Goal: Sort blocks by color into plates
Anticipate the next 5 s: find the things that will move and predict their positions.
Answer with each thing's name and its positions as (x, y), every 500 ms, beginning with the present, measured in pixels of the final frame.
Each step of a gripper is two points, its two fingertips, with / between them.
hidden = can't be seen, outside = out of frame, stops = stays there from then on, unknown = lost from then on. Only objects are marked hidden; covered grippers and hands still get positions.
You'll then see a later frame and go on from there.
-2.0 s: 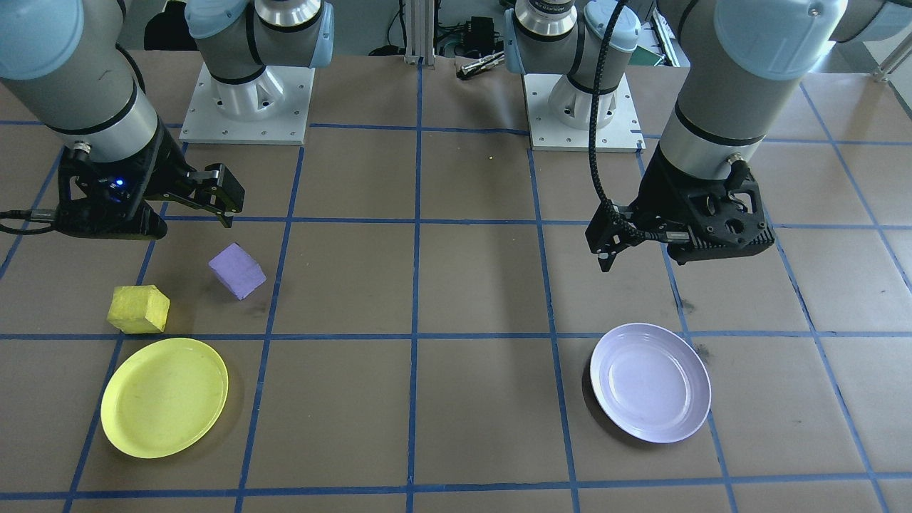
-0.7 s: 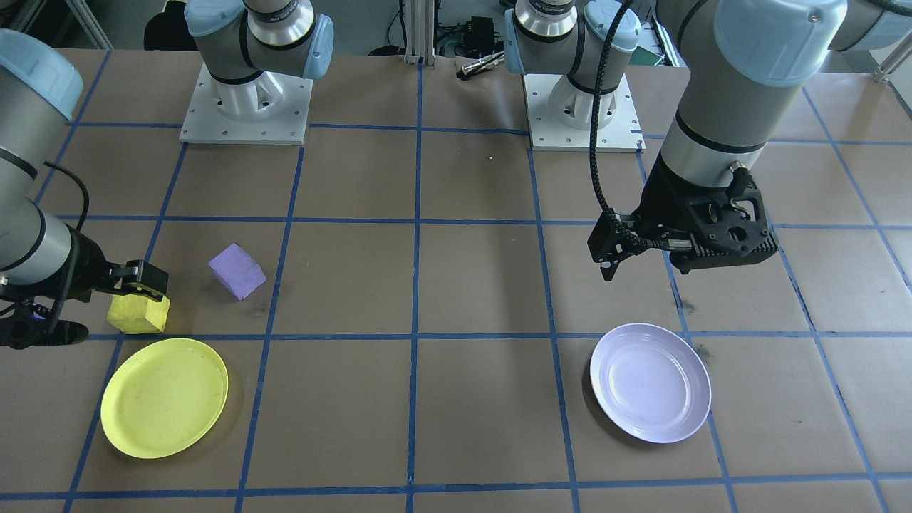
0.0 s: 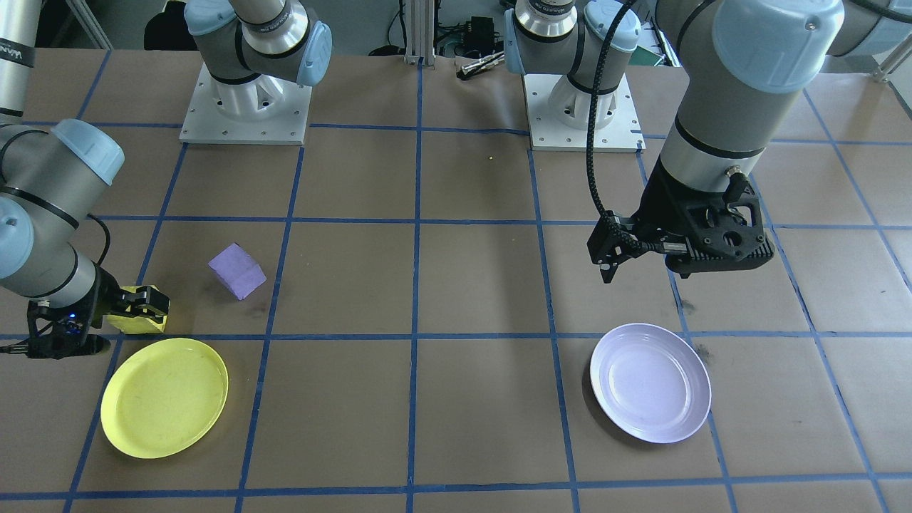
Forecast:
yellow block: (138, 309) (136, 314) (133, 318) (139, 346) (148, 381) (154, 405) stops
left gripper: (154, 313)/(114, 316) (154, 315)/(111, 319) (154, 316)/(109, 322) (163, 337)/(112, 348) (175, 364)/(117, 382) (189, 361)/(127, 380) (209, 300)/(150, 307) (221, 296)/(171, 294) (233, 292)/(191, 282) (244, 288)/(210, 271) (244, 286)/(211, 269)

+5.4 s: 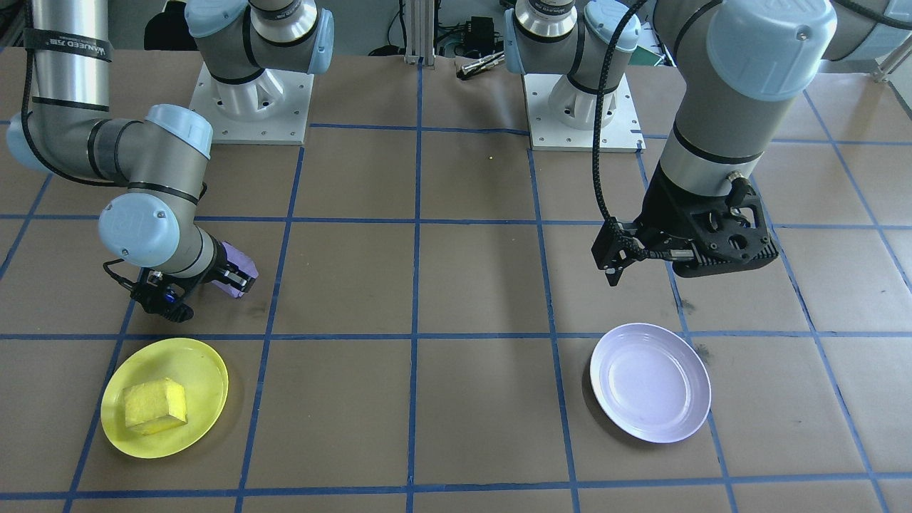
purple block: (232, 269) (302, 276) (373, 283) (451, 293) (468, 297) stops
left gripper: (244, 285)/(212, 268) (320, 282)/(281, 276) (396, 283)/(352, 285) (473, 295)/(430, 296) (469, 297)/(417, 297) (444, 297)/(380, 297) (355, 274)/(288, 276) (264, 238)/(195, 243) (254, 208)/(179, 212) (243, 179)/(163, 182) (243, 176)/(162, 179)
right gripper: (613, 284)/(687, 276) (612, 285)/(687, 278) (611, 287)/(687, 279) (610, 288)/(686, 279) (610, 283)/(685, 274) (610, 277)/(685, 268) (574, 276)/(645, 269) (521, 282)/(584, 278) (484, 292)/(543, 290) (447, 302)/(502, 302) (445, 304)/(495, 304)

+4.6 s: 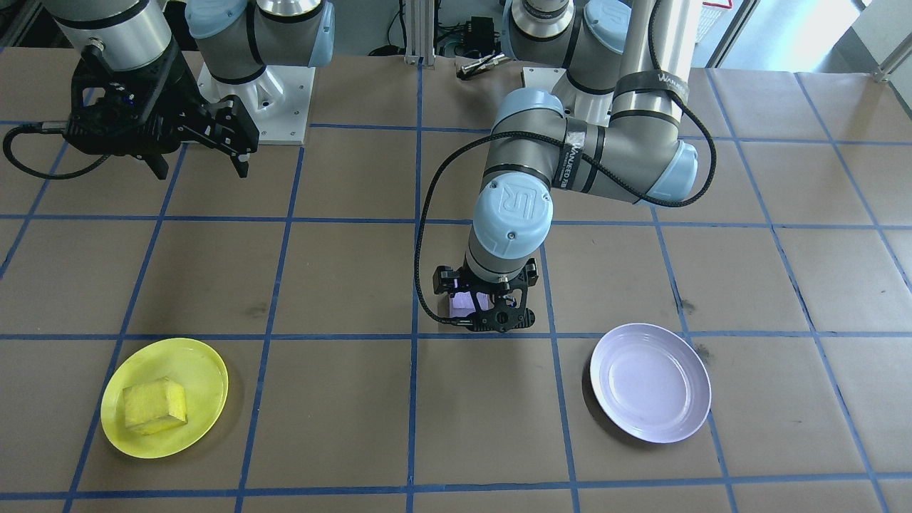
purple block: (469, 301) (469, 301) (469, 301) (483, 306) (532, 324) (581, 342) (621, 356) (654, 367) (669, 377) (673, 385) (677, 392)
right gripper: (443, 304)/(497, 304) (445, 305)/(495, 305) (446, 306)/(492, 306) (461, 311)/(505, 311) (510, 327)/(555, 329) (558, 343)/(606, 346) (599, 353)/(645, 362) (633, 361)/(677, 376) (635, 346)/(683, 363) (614, 319)/(673, 331) (597, 295)/(664, 304)

